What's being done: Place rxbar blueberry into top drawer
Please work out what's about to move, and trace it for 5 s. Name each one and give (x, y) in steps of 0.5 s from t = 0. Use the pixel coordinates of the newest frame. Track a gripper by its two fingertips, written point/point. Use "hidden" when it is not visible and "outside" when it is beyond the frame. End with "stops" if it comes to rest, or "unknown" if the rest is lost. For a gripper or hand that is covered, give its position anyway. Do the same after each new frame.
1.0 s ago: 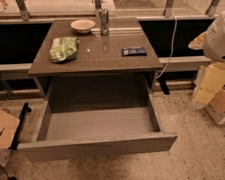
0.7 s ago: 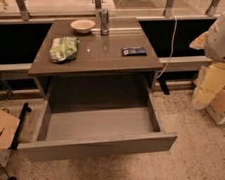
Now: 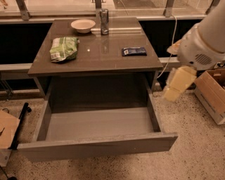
robot gripper with yellow fingers: (166, 99)/(168, 50) (149, 91)/(158, 48) (147, 91)/(156, 49) (139, 84)/(151, 44) (131, 68)/(151, 32) (128, 56)/(150, 25) (122, 56)/(145, 27) (117, 52)/(139, 29) (117, 51)/(139, 32) (120, 56)/(142, 39) (122, 58)/(143, 42)

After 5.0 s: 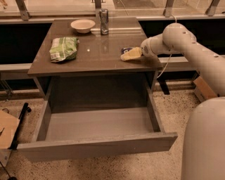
dark blue rxbar blueberry bar: (134, 52) (130, 52) (127, 50) (125, 45) (121, 44) (118, 65) (115, 85) (111, 101) (106, 107) (101, 110) (99, 111)
robot gripper with yellow fingers: (122, 58)/(143, 42) (124, 54)/(134, 47) (125, 51)/(128, 47) (124, 47)/(127, 42) (120, 46)/(123, 41) (118, 67)/(122, 60) (116, 87)/(121, 79) (113, 103)/(118, 94) (105, 108)/(111, 101) (100, 110)/(105, 104) (98, 111)/(104, 106)

